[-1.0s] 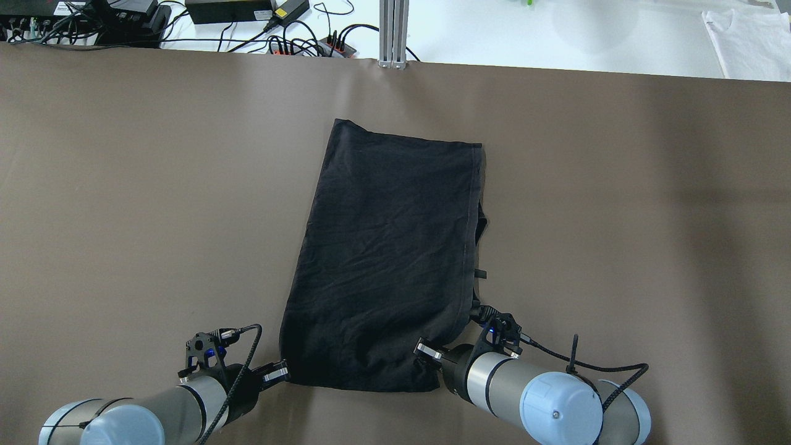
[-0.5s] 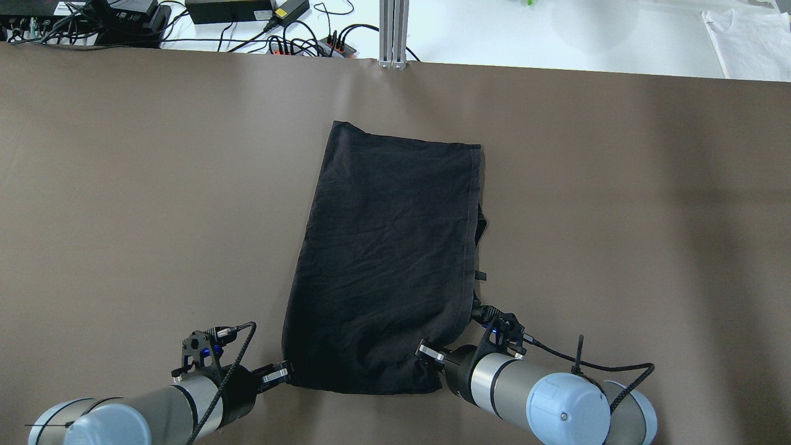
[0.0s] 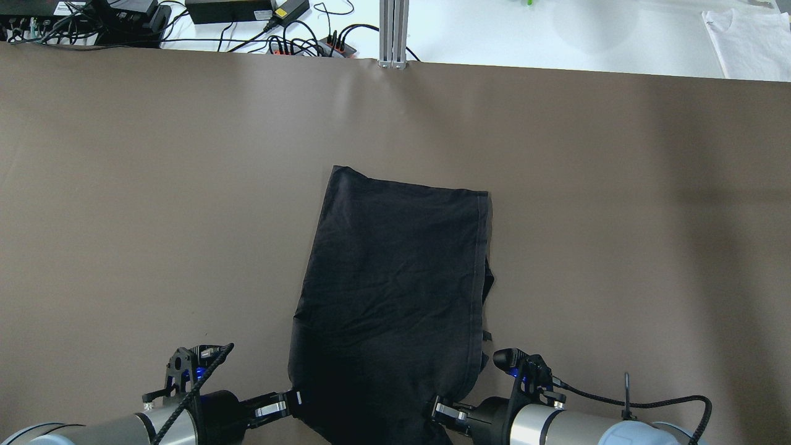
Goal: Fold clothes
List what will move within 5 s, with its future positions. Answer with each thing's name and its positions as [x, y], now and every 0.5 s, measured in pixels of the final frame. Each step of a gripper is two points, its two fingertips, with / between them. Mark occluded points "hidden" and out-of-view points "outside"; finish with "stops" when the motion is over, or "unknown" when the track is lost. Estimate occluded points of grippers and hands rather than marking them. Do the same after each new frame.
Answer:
black garment: [393, 313] [395, 296] [398, 279] [400, 262] [399, 257] [397, 254] stops
robot's left gripper: [301, 385]/[303, 385] [308, 384]/[310, 383] [322, 287]/[324, 287] [320, 224]/[321, 223] [314, 215]/[316, 214] [314, 215]/[316, 214] [316, 205]/[325, 201] [305, 182]/[339, 162] [247, 152]/[283, 132] [218, 138]/[254, 119] [212, 140]/[249, 121]
robot's right gripper: [419, 382]/[422, 383] [419, 413]/[422, 414] [435, 349]/[437, 350] [443, 289]/[445, 291] [450, 257]/[453, 259] [441, 246]/[443, 248] [441, 241]/[450, 249] [426, 220]/[455, 248] [398, 229]/[431, 257] [374, 273]/[413, 291] [370, 276]/[409, 288]

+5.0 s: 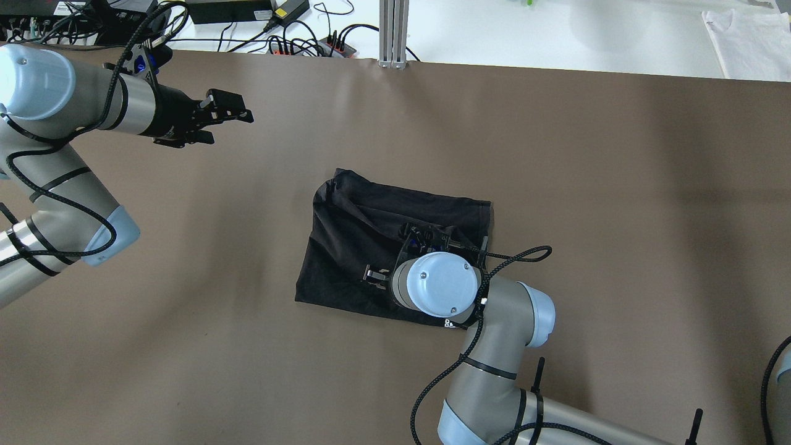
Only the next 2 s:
robot's left gripper: [212, 140]/[249, 121] [215, 142]/[250, 125] [220, 140]/[255, 122] [219, 130]/[255, 115] [160, 86]/[202, 84]
robot's right gripper: [370, 276]/[409, 288] [381, 232]/[420, 242] [429, 181]/[467, 186] [455, 152]/[494, 156] [549, 139]/[590, 138]

